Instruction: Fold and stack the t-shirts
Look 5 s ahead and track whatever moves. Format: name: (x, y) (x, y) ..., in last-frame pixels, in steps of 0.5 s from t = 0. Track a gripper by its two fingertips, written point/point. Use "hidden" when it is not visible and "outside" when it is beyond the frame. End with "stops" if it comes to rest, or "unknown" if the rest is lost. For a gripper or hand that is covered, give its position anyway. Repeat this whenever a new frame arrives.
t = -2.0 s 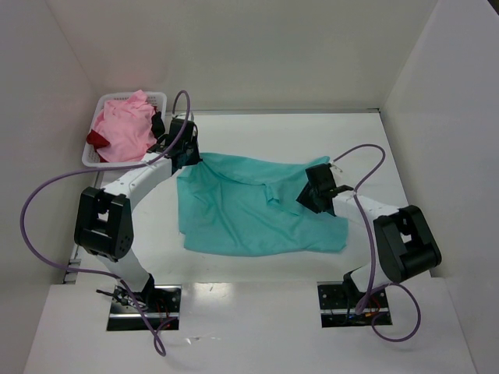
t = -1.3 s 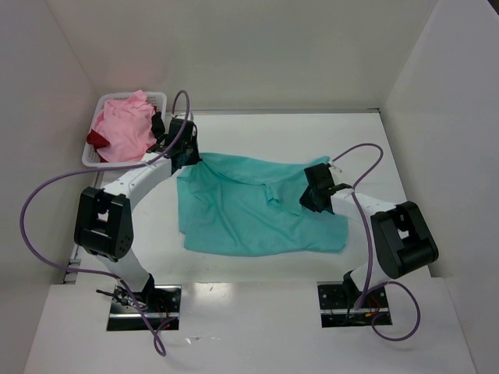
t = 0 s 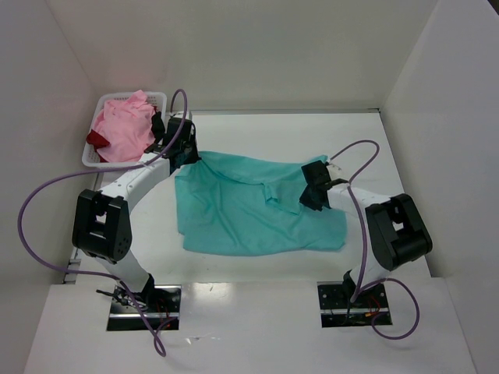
teal t-shirt: (258, 206) (258, 205) (257, 205) (257, 205) (257, 204) (255, 203) (255, 203) (255, 203) (254, 190) (250, 123) (253, 124)
robot's left gripper: (194, 156)/(194, 156) (195, 156)/(195, 156) (195, 156)/(195, 156) (195, 156)/(195, 156) (196, 156)/(196, 156) (196, 156)/(196, 156) (195, 156)/(195, 156) (196, 156)/(196, 156) (186, 145)/(186, 145) (151, 87)/(151, 87) (140, 80)/(140, 80)
robot's right gripper: (306, 203)/(307, 204) (301, 196)/(312, 202) (301, 194)/(310, 199) (301, 192)/(310, 197) (299, 190)/(309, 195) (298, 189)/(305, 192) (300, 190)/(301, 190) (300, 189)/(300, 189) (310, 133)/(310, 133) (345, 65)/(345, 65) (374, 48)/(374, 48)

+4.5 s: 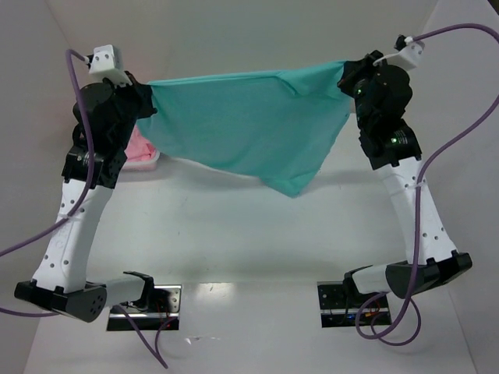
teal t-shirt: (249, 123) (253, 124) (258, 126) (264, 138) (258, 187) (253, 224) (254, 207) (251, 194) (250, 184) (249, 191) (248, 196)
robot's left gripper: (149, 86)/(149, 86) (140, 80)/(140, 80) (159, 86)/(159, 86) (132, 103)/(132, 103) (142, 109)/(142, 109) (182, 168)/(182, 168) (189, 155)/(189, 155) (187, 133)/(187, 133) (187, 133)/(187, 133) (181, 156)/(181, 156) (177, 163)/(177, 163)
robot's right gripper: (348, 63)/(348, 63) (374, 48)/(374, 48) (371, 52)/(371, 52) (399, 88)/(399, 88) (400, 86)/(400, 86) (337, 151)/(337, 151) (322, 145)/(322, 145) (320, 122)/(320, 122) (316, 128)/(316, 128) (316, 146)/(316, 146) (313, 164)/(313, 164)

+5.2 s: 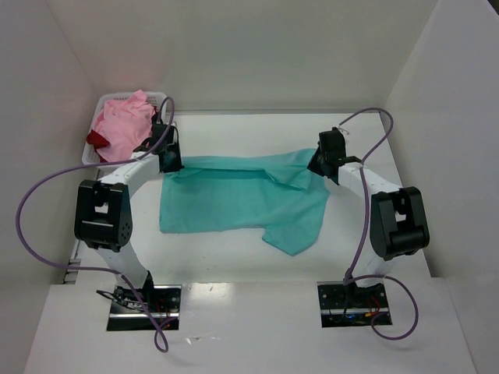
teal t-shirt: (247, 197) (247, 197) (247, 197) (247, 197) (247, 197) (247, 197) (247, 197) (256, 195) (270, 190) stops
robot's left gripper: (177, 168)/(177, 168) (178, 180)/(180, 180) (167, 175)/(185, 173) (165, 176)/(174, 173) (167, 170)/(178, 166) (169, 167)/(175, 165) (164, 170)/(178, 165) (165, 161)/(181, 156) (178, 156)/(197, 152) (193, 157)/(210, 155) (200, 179)/(212, 178)
robot's right gripper: (313, 167)/(313, 167) (312, 171)/(312, 171) (304, 172)/(322, 179) (298, 150)/(319, 158) (300, 154)/(318, 161) (306, 151)/(318, 156) (307, 155)/(316, 158) (322, 158)/(322, 158) (336, 155)/(338, 156) (335, 151)/(337, 152) (336, 170)/(336, 170)

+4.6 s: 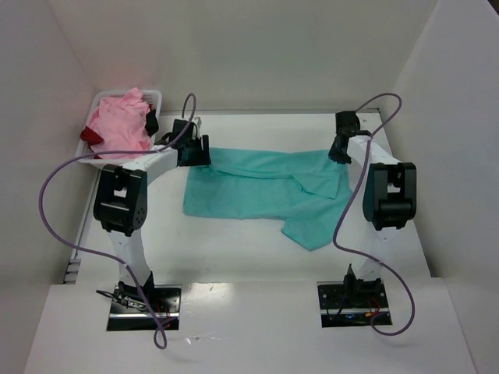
robot's left gripper: (194, 163)/(210, 162) (203, 181)/(214, 181) (206, 188)/(217, 189) (206, 187)/(219, 187) (192, 163)/(205, 159) (195, 180)/(208, 176) (193, 183)/(208, 178) (195, 189)/(199, 187) (195, 185)/(201, 183) (198, 177)/(205, 174) (199, 170)/(207, 168)
robot's right gripper: (336, 161)/(337, 161) (336, 170)/(336, 170) (334, 155)/(335, 156) (334, 152)/(334, 152) (332, 149)/(333, 149) (317, 163)/(318, 163) (272, 152)/(274, 152) (228, 156)/(229, 156) (215, 170)/(223, 168) (223, 176)/(232, 174) (224, 174)/(232, 173)

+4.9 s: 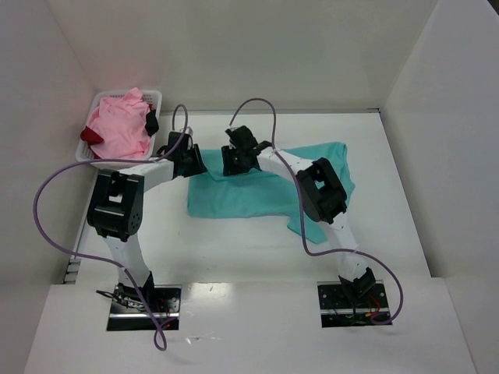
robot's left gripper: (198, 172)/(206, 170) (198, 171)/(210, 170) (200, 169)/(212, 169) (205, 174)/(214, 174) (207, 176)/(209, 176) (200, 186)/(205, 186) (202, 179)/(209, 178) (204, 177)/(209, 177) (204, 179)/(212, 179) (204, 181)/(206, 182) (200, 181)/(200, 181)

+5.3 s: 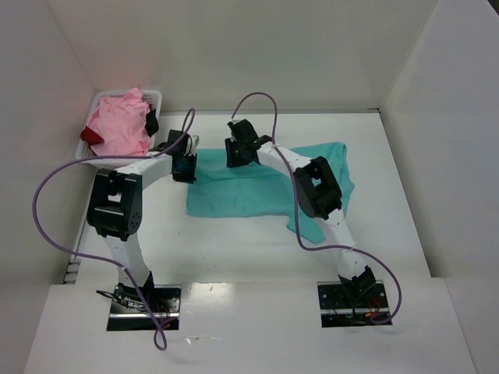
robot's left gripper: (193, 182)/(193, 182) (186, 185)/(190, 185) (193, 169)/(202, 169) (192, 171)/(202, 170) (197, 167)/(203, 167) (198, 178)/(200, 178) (189, 174)/(196, 173) (197, 155)/(205, 154) stops
robot's right gripper: (228, 166)/(234, 165) (230, 165)/(235, 164) (230, 165)/(235, 164) (230, 165)/(234, 164) (230, 165)/(235, 164) (231, 163)/(236, 163) (236, 162)/(241, 161) (246, 172)/(251, 172) (251, 169)/(269, 168) (286, 169)/(306, 170) (300, 177)/(314, 176)

